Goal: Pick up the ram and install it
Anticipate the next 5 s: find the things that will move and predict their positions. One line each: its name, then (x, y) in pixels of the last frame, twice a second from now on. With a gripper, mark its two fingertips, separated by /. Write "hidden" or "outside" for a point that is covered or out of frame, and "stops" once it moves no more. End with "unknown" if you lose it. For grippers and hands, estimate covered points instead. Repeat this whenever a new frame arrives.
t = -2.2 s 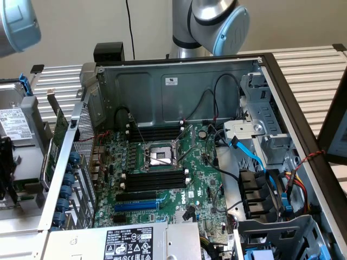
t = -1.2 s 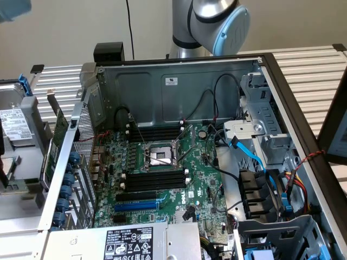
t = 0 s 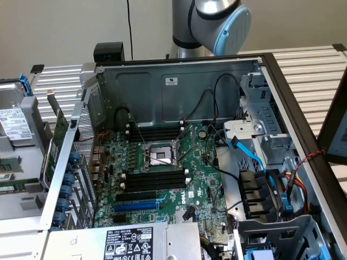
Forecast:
green RAM stick: (0, 166) (0, 158) (0, 148) (1, 136) (1, 124) (3, 112) (9, 100) (22, 96) (34, 92) (46, 90) (58, 88)
black robot gripper: outside outside outside outside outside (10, 113)/(12, 110) (19, 101)/(20, 98) (32, 97)/(33, 94) (44, 93)/(45, 91) (56, 91)/(58, 89) (68, 89)/(70, 87)

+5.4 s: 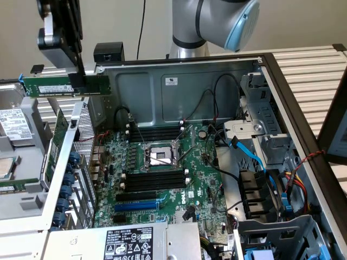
green RAM stick: (67, 86) (82, 85) (96, 83) (110, 82) (124, 81) (134, 80) (138, 80) (140, 80) (144, 80) (147, 81) (149, 83)
black robot gripper: (78, 87)/(79, 85) (93, 86)/(94, 84) (108, 85)/(108, 83) (122, 84)/(123, 82) (135, 83)/(136, 81) (146, 82)/(146, 80) (149, 82)/(149, 79) (152, 82)/(152, 79) (155, 82)/(155, 79) (158, 84)/(158, 81) (160, 86)/(160, 83)

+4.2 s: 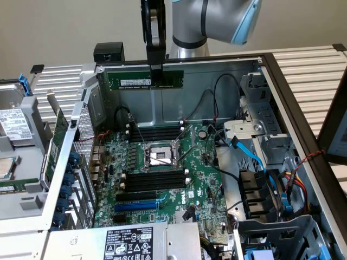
green RAM stick: (146, 80) (148, 82) (150, 85) (152, 90) (153, 95) (153, 100) (154, 102) (155, 107) (155, 116) (156, 123) (156, 129)
black robot gripper: (157, 82)/(157, 80) (159, 84)/(159, 82) (161, 87)/(161, 85) (163, 92)/(163, 90) (164, 97)/(164, 94) (164, 102)/(164, 99) (165, 104)/(165, 101) (165, 109)/(165, 106) (165, 117)/(165, 114) (165, 125)/(165, 122) (166, 130)/(166, 127)

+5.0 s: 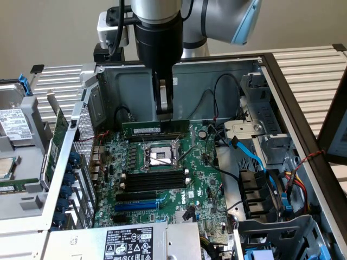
green RAM stick: (156, 129) (157, 133) (156, 137) (156, 141) (156, 145) (155, 150) (155, 153) (155, 157) (155, 159) stops
black robot gripper: (166, 130)/(166, 127) (166, 135)/(166, 132) (165, 139)/(165, 136) (165, 143)/(165, 140) (165, 147)/(165, 144) (164, 151)/(164, 148) (164, 155)/(164, 152) (163, 158)/(163, 155) (163, 161)/(163, 158) stops

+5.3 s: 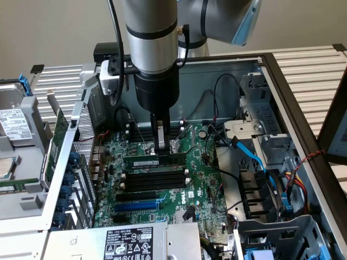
green RAM stick: (155, 161) (155, 162) (155, 164) (155, 166) (155, 167) (155, 169) (155, 171) (155, 172) stops
black robot gripper: (163, 162)/(163, 160) (163, 164)/(163, 161) (163, 165)/(163, 162) (163, 167)/(163, 164) (164, 168)/(164, 166) (164, 170)/(164, 167) (164, 171)/(164, 169) stops

